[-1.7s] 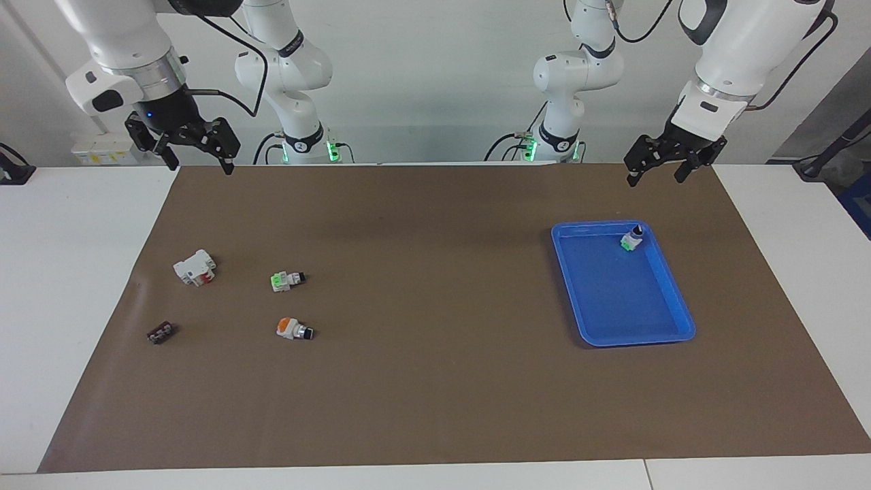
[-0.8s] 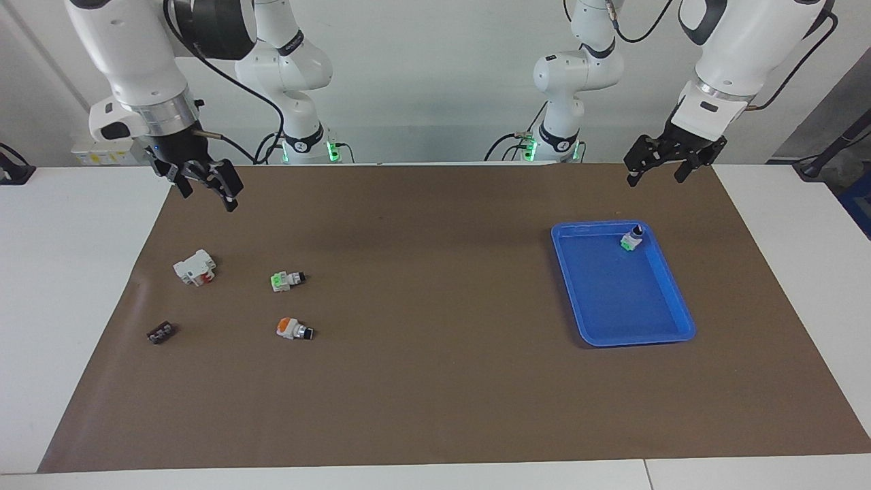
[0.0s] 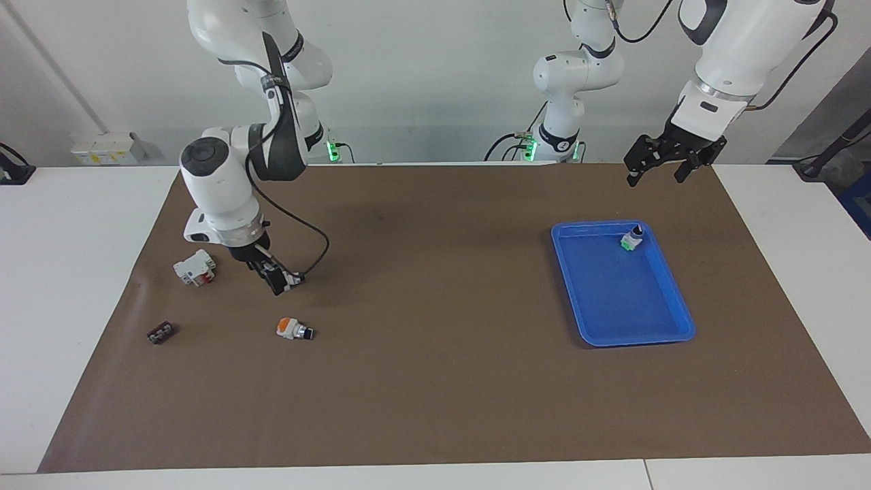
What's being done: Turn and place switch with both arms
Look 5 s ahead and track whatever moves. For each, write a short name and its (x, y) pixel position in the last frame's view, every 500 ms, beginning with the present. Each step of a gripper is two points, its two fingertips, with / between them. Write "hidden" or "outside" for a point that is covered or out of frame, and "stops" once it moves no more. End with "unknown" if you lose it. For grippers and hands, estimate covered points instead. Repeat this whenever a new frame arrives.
green and white rotary switch: (287, 280) (287, 280) (287, 280) (299, 274) (349, 257) (417, 228) (470, 201) (500, 187) stops
robot's left gripper: (634, 182)/(679, 178) (634, 182)/(679, 178) (634, 182)/(679, 178) (634, 182)/(679, 178) (634, 182)/(679, 178) (631, 182)/(676, 178) (582, 169)/(620, 169) (551, 167)/(566, 155) (522, 179)/(526, 164) stops
robot's right gripper: (257, 270)/(280, 293) (272, 273)/(293, 296) (275, 271)/(292, 291) (289, 276)/(295, 288) (341, 255)/(343, 270) (423, 221)/(424, 237) (472, 190)/(473, 206) (500, 181)/(501, 196) stops

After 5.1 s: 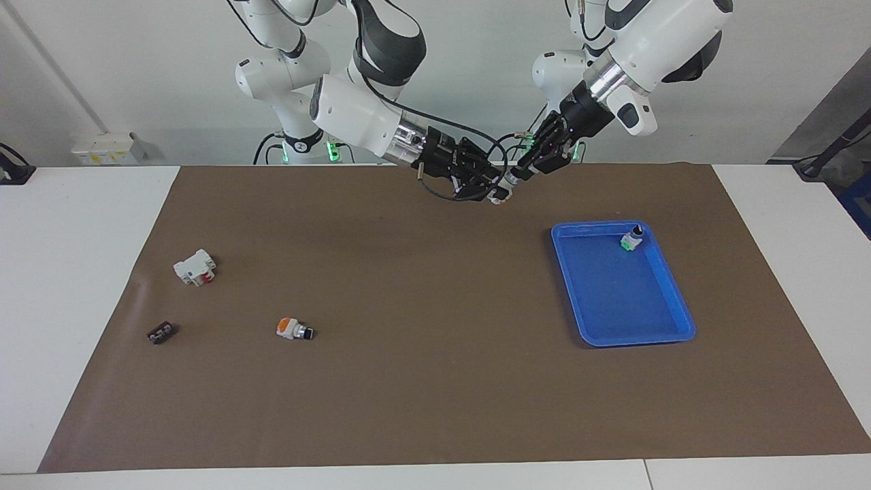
green and white rotary switch: (505, 185) (504, 186) (504, 187) (504, 188) (504, 188) (504, 188) (505, 187) (507, 185) (509, 182) (510, 182) (526, 186)
robot's right gripper: (505, 179)/(506, 194) (505, 179)/(506, 194) (505, 181)/(505, 196) (504, 181)/(505, 196) (504, 182)/(505, 196) (504, 182)/(505, 196) (504, 181)/(505, 196) (507, 178)/(509, 193) (508, 176)/(510, 190) (507, 175)/(509, 191) (481, 181)/(483, 210)

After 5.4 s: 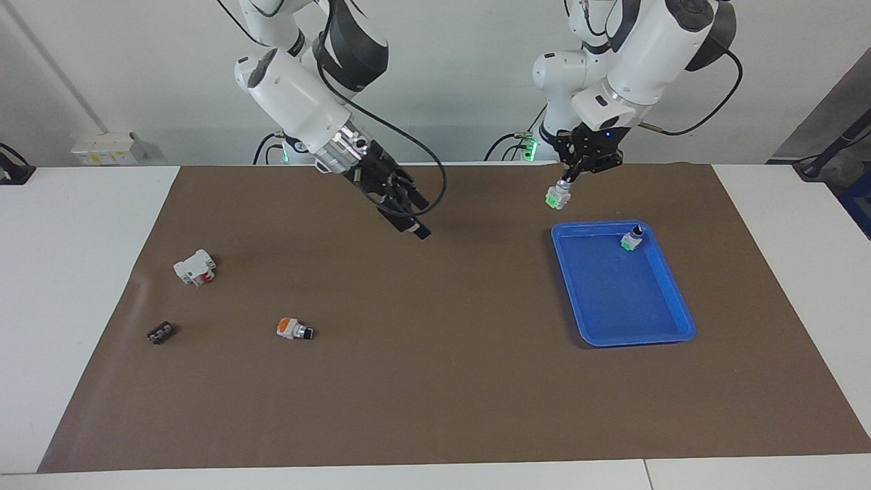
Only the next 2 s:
green and white rotary switch: (559, 193) (611, 206) (603, 234) (591, 257) (593, 257)
robot's left gripper: (567, 177)/(572, 178) (618, 190)/(622, 191) (609, 221)/(613, 222) (598, 240)/(611, 241) (607, 211)/(651, 214)
robot's right gripper: (426, 208)/(428, 234) (331, 220)/(346, 242) (261, 216)/(293, 231) (188, 182)/(234, 190) (191, 180)/(238, 188)

